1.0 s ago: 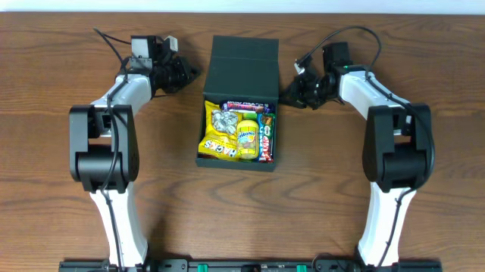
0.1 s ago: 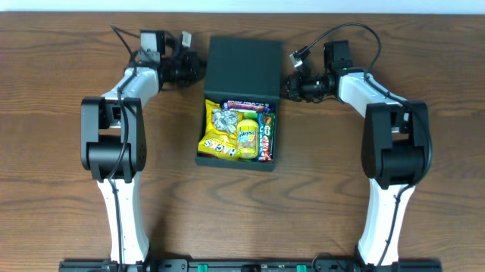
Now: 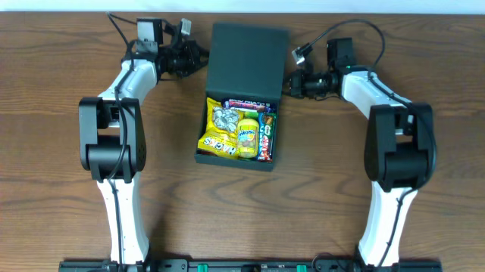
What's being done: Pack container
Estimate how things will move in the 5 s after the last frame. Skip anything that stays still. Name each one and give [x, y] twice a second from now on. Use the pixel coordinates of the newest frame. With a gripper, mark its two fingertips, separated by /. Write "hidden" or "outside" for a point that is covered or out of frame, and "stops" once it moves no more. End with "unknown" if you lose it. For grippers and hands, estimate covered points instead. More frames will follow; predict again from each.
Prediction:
dark green box with hinged lid: [242, 97] [239, 104] [237, 112] [236, 131] stops
robot's left gripper: [215, 56]/[215, 56] [213, 46]/[214, 46] [204, 57]/[204, 57] [190, 67]/[191, 68] [186, 123]/[186, 123] [201, 136]/[201, 136] [196, 141]/[197, 141] [164, 133]/[165, 133] [150, 195]/[151, 195] [143, 207]/[181, 209] [143, 207]/[181, 209]
robot's right gripper: [272, 87]/[272, 87] [281, 66]/[281, 66] [291, 77]/[291, 77] [304, 82]/[304, 82] [292, 107]/[292, 107] [281, 103]/[281, 103] [292, 94]/[292, 94] [321, 84]/[321, 84] [328, 178]/[328, 178] [317, 222]/[350, 201] [317, 222]/[350, 202]

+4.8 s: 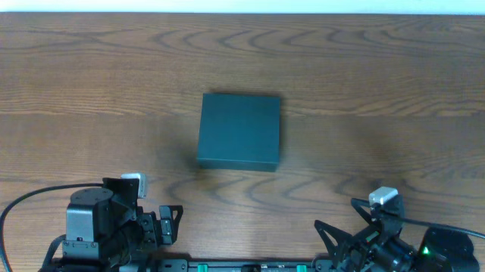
robot's left gripper: [143, 207]/[181, 209] [130, 208]/[170, 208] [119, 165]/[158, 162] [129, 171]/[164, 168] stops
robot's right gripper: [317, 222]/[350, 202] [317, 222]/[350, 202] [317, 222]/[350, 202] [317, 222]/[350, 202] [317, 222]/[350, 202] [317, 222]/[350, 202] [336, 190]/[379, 179] [331, 191]/[370, 184] [325, 196]/[362, 190] stops

